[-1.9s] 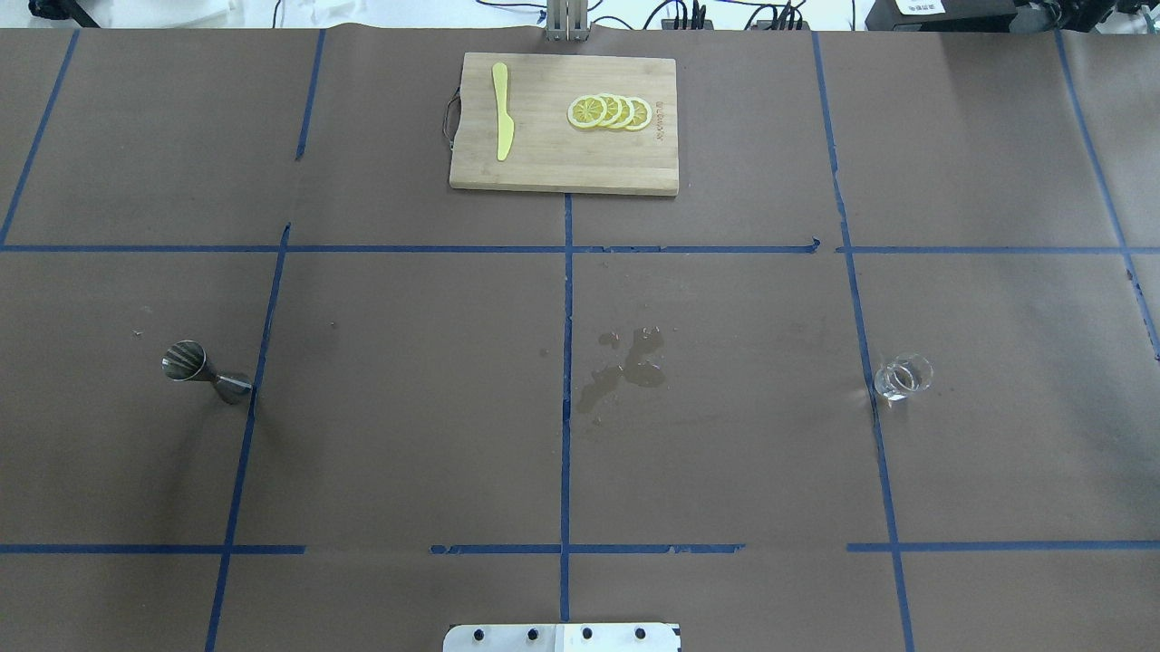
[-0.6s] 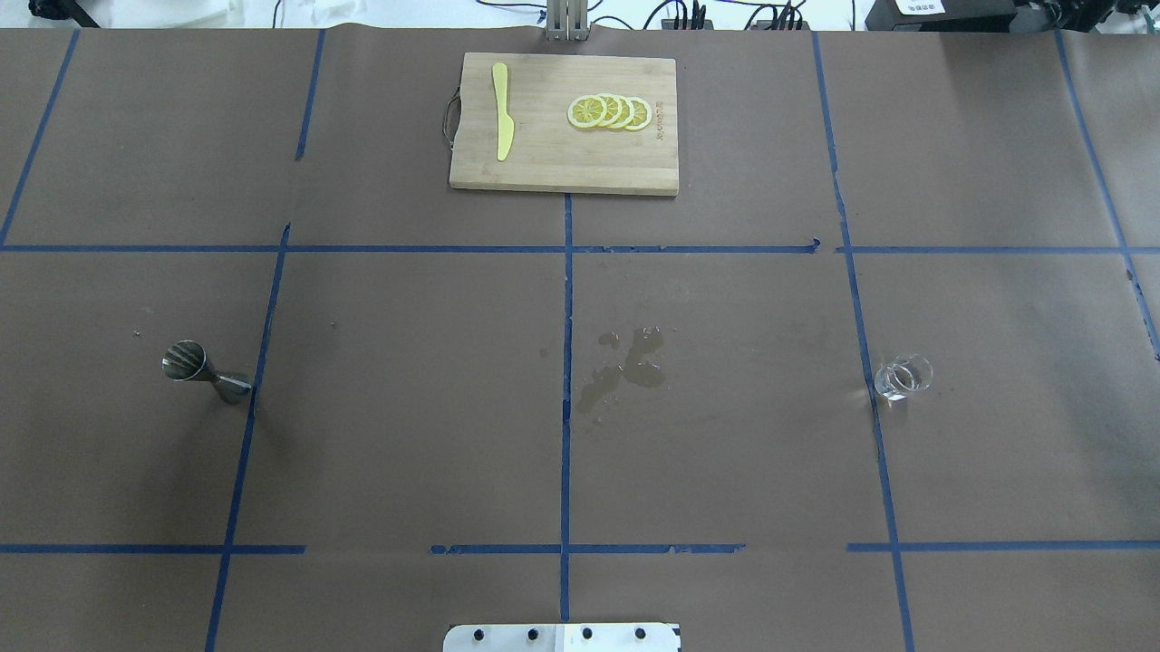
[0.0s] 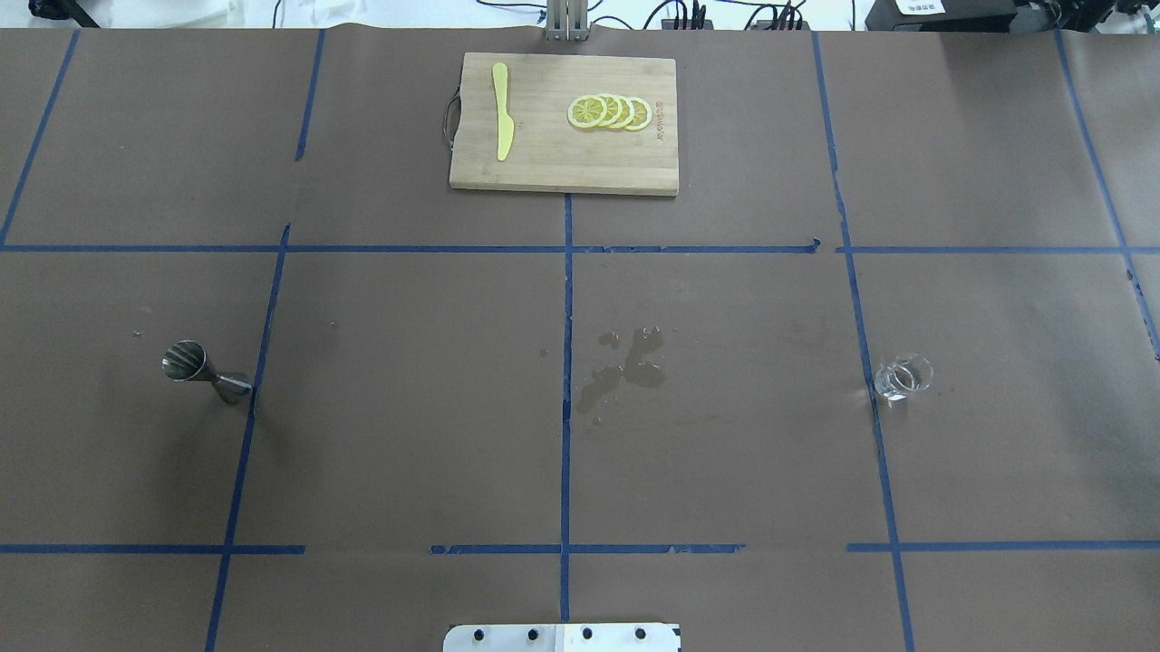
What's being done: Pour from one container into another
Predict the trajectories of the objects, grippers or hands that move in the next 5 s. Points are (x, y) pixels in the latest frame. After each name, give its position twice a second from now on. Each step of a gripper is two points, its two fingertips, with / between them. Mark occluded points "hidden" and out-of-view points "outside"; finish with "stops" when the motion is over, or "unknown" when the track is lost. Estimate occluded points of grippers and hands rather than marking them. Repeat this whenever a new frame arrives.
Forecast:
robot's left gripper: outside outside/(44, 247) (78, 288)/(135, 291) (88, 335)/(154, 344) (123, 381)/(191, 389) (126, 403)/(197, 406) (144, 409)/(214, 410) (163, 400)/(233, 401) (170, 388)/(238, 388) (181, 382)/(248, 381) (189, 378)/(251, 378)

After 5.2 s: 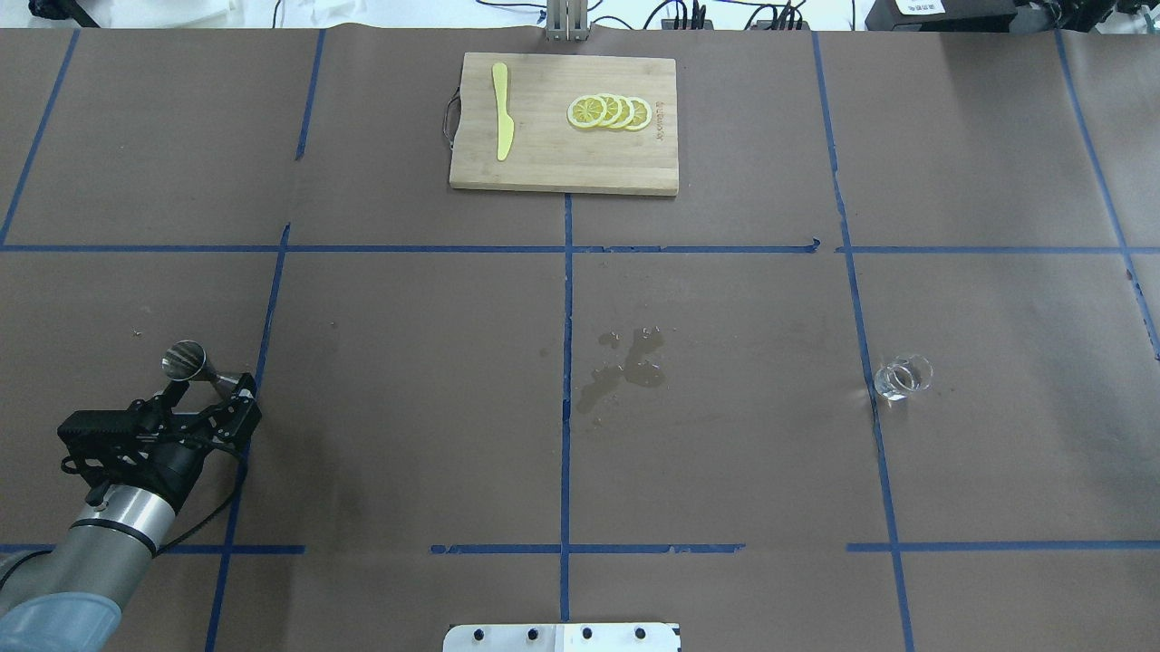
steel double-cone jigger: (205, 371) (205, 371) (206, 371) (210, 370) (214, 369) (213, 362) (212, 354) (212, 342) (212, 337) (226, 332) (241, 330)
robot's left gripper: (185, 376)/(248, 377) (189, 373)/(246, 374) (193, 374)/(252, 376) (202, 371)/(249, 373) (213, 367)/(240, 368) (216, 363)/(231, 363) (225, 349)/(241, 349) (225, 337)/(240, 338) (227, 335)/(242, 337) (236, 331)/(253, 334) (254, 328)/(270, 330)
robot's right gripper: outside outside outside outside outside outside outside outside (1131, 235)/outside (1132, 285)/outside (1067, 282)/(1122, 266)

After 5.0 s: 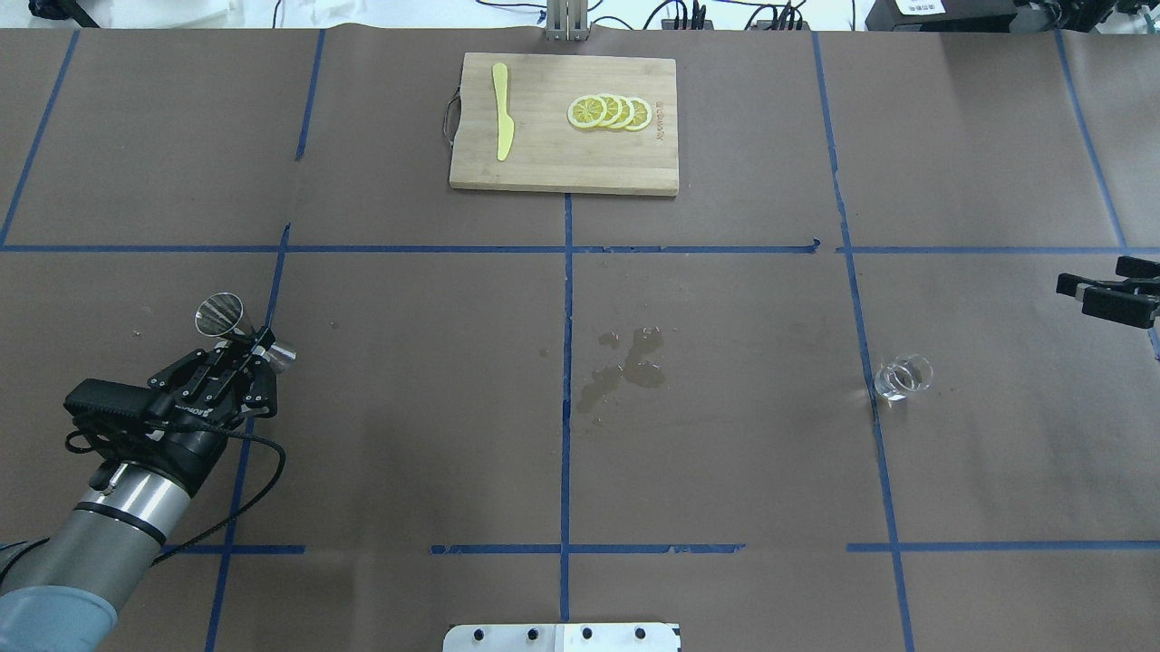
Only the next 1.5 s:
robot's right gripper: (1065, 282)/(1120, 266) (997, 298)/(1058, 282) (936, 358)/(1004, 337) (898, 419)/(969, 397)

